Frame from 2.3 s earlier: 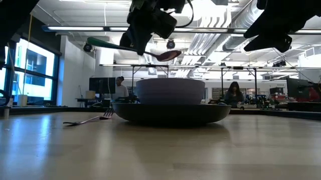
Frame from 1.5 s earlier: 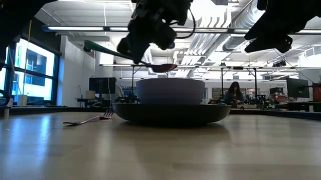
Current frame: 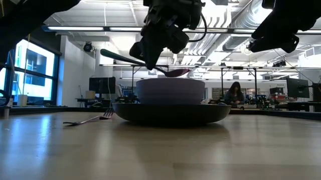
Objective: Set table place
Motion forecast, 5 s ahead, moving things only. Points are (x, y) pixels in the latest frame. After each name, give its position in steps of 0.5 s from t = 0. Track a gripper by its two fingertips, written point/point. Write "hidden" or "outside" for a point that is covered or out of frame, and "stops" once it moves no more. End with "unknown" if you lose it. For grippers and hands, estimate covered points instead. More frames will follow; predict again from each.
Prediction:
green-handled spoon: (145, 65) (145, 71) (145, 77) (144, 83) (143, 84) (142, 82) stops
robot's left gripper: (152, 62)/(152, 62) (152, 68)/(152, 68) (150, 74)/(150, 74) (150, 81)/(150, 81) (150, 81)/(150, 81) (149, 82)/(151, 80) (154, 78)/(156, 75) (164, 66)/(167, 64) (165, 62)/(167, 60) (188, 26)/(191, 22) outside

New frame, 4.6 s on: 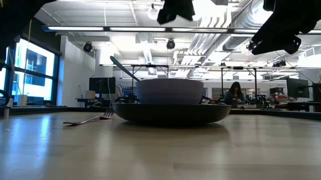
robot's left gripper: (193, 16)/(195, 12) outside outside outside outside outside outside outside outside outside outside
robot's right gripper: (253, 42)/(253, 53) (252, 41)/(252, 52) (252, 40)/(252, 51) (246, 36)/(248, 48) (241, 29)/(241, 38) (239, 28)/(241, 38) (239, 29)/(241, 38) (236, 13)/(236, 26) outside outside (223, 4)/(221, 15)

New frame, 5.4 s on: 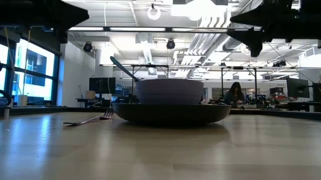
robot's left gripper: (91, 9)/(90, 6) (85, 16)/(84, 13) (83, 17)/(82, 14) (84, 21)/(83, 18) (84, 20)/(83, 17) (84, 19)/(83, 16) (84, 16)/(82, 13) (83, 11)/(82, 8) (83, 12)/(82, 9) (83, 15)/(82, 11) (84, 27)/(83, 23)
robot's right gripper: (230, 19)/(227, 31) (228, 28)/(226, 39) (228, 37)/(226, 47) (231, 38)/(229, 46) (238, 11)/(234, 20) outside/(244, 9) outside/(256, 1) outside (256, 5)/(253, 14) (253, 13)/(250, 22) (250, 26)/(246, 35)

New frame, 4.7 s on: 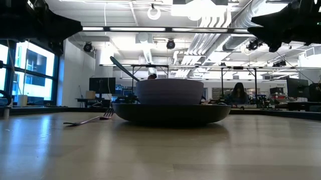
robot's left gripper: (84, 20)/(83, 17) (84, 27)/(83, 24) (84, 21)/(83, 18) (83, 14)/(82, 11) (83, 11)/(81, 8) stops
robot's right gripper: (251, 20)/(248, 29) (249, 30)/(246, 39) (249, 34)/(246, 42) stops

